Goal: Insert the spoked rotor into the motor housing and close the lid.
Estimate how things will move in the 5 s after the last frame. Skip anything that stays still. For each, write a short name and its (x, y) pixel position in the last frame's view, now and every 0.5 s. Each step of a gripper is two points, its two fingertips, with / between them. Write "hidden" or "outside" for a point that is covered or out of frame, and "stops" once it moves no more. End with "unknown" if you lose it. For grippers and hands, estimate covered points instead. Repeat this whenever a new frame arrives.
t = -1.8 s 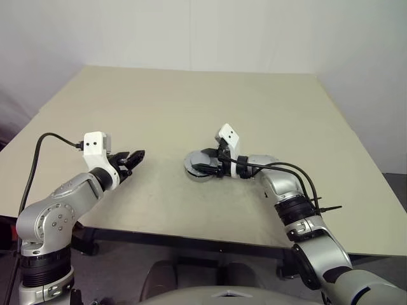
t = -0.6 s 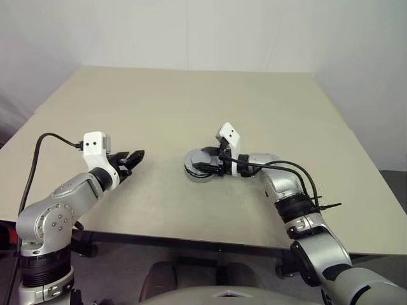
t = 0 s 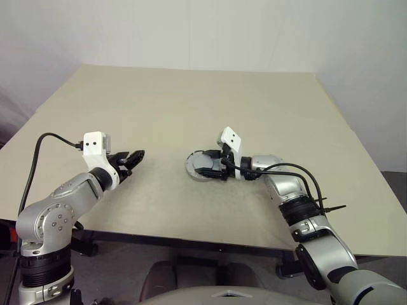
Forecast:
round gray lid: (202, 164) (201, 163) (200, 163) (199, 162) (199, 161) (201, 161) (205, 161) (209, 161) stops
round gray motor housing: (202, 168) (201, 168) (200, 168) (199, 167) (199, 166) (201, 166) (205, 166) (209, 166) stops
left gripper: (145, 151)/(130, 152) (145, 151)/(130, 152) (145, 151)/(130, 152) (145, 151)/(130, 152) (145, 151)/(130, 152) (146, 151)/(130, 152) (146, 151)/(130, 152) (146, 151)/(130, 152) (156, 146)/(141, 148) (177, 142)/(168, 143) (200, 152)/(193, 152)
right gripper: (195, 170)/(202, 152) (193, 169)/(201, 152) (192, 168)/(199, 151) (190, 167)/(198, 150) (190, 166)/(199, 149) (193, 166)/(201, 149) (197, 166)/(205, 150) (202, 165)/(210, 150) stops

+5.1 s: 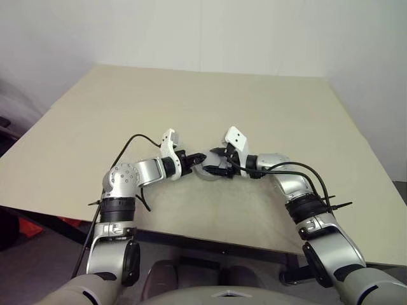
round gray lid: (210, 162) (210, 162) (211, 163) (213, 164) (212, 163) (209, 161) (202, 163) (202, 160) (201, 158) (199, 148) (192, 134)
round gray motor housing: (210, 167) (210, 168) (211, 169) (213, 169) (212, 169) (209, 167) (202, 167) (202, 165) (201, 164) (199, 152) (193, 139)
left gripper: (207, 156)/(198, 156) (204, 158)/(198, 158) (204, 158)/(198, 159) (207, 159)/(200, 160) (207, 159)/(200, 161) (204, 159)/(198, 161) (200, 156)/(194, 159) (198, 155)/(193, 158) (197, 154)/(192, 158) (183, 135)/(179, 142) (171, 130)/(168, 140)
right gripper: (202, 168)/(210, 151) (202, 167)/(212, 150) (203, 165)/(214, 148) (211, 156)/(220, 147) (226, 163)/(231, 165) (211, 160)/(218, 166) (199, 160)/(208, 169) (198, 158)/(207, 166) (198, 156)/(207, 164) (196, 143)/(204, 154) (192, 127)/(198, 143)

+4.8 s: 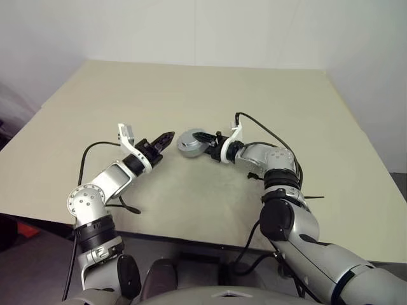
round gray lid: (193, 140) (191, 126) (188, 117) (185, 122) (186, 122) (188, 120) (188, 119) (189, 118) (184, 120) (177, 122) (141, 129)
round gray motor housing: (193, 146) (192, 132) (189, 122) (186, 128) (186, 128) (188, 126) (189, 125) (189, 124) (185, 125) (178, 127) (142, 134)
left gripper: (175, 132)/(171, 140) (167, 127)/(165, 139) (166, 122)/(165, 138) (183, 118)/(181, 137) (180, 116)/(179, 136) (178, 116)/(177, 134) (181, 116)/(180, 134) (184, 117)/(182, 133) (180, 118)/(178, 134) (173, 120)/(172, 136) (136, 127)/(138, 142)
right gripper: (192, 134)/(199, 148) (192, 120)/(198, 136) (190, 110)/(195, 128) (185, 115)/(192, 133) (186, 116)/(193, 133) (188, 114)/(195, 131) (189, 113)/(195, 131) (189, 113)/(196, 130) (191, 110)/(197, 128) (193, 107)/(199, 125) (196, 110)/(202, 128)

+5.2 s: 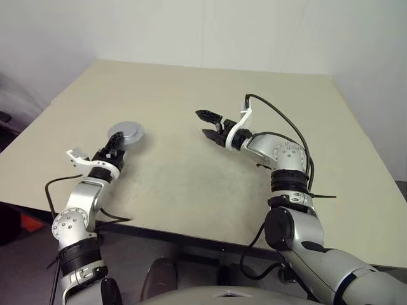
round gray lid: (126, 133) (117, 149) (115, 151) (116, 154) (121, 155) (124, 154) stops
round gray motor housing: (127, 138) (118, 154) (116, 154) (117, 158) (122, 159) (124, 159) stops
left gripper: (121, 132)/(125, 146) (113, 147)/(116, 160) (111, 148)/(114, 161) (107, 146)/(112, 166) (137, 148)/(140, 169) (164, 154)/(160, 170) (181, 157)/(170, 158) (196, 162)/(181, 150) (198, 164)/(182, 152) stops
right gripper: (195, 112)/(202, 130) (195, 114)/(202, 132) (195, 114)/(202, 132) (195, 118)/(203, 135) (196, 123)/(204, 139) (205, 136)/(212, 145) (222, 164)/(226, 158) (235, 186)/(236, 167) (231, 180)/(234, 162) (228, 175)/(233, 158) (226, 174)/(232, 157)

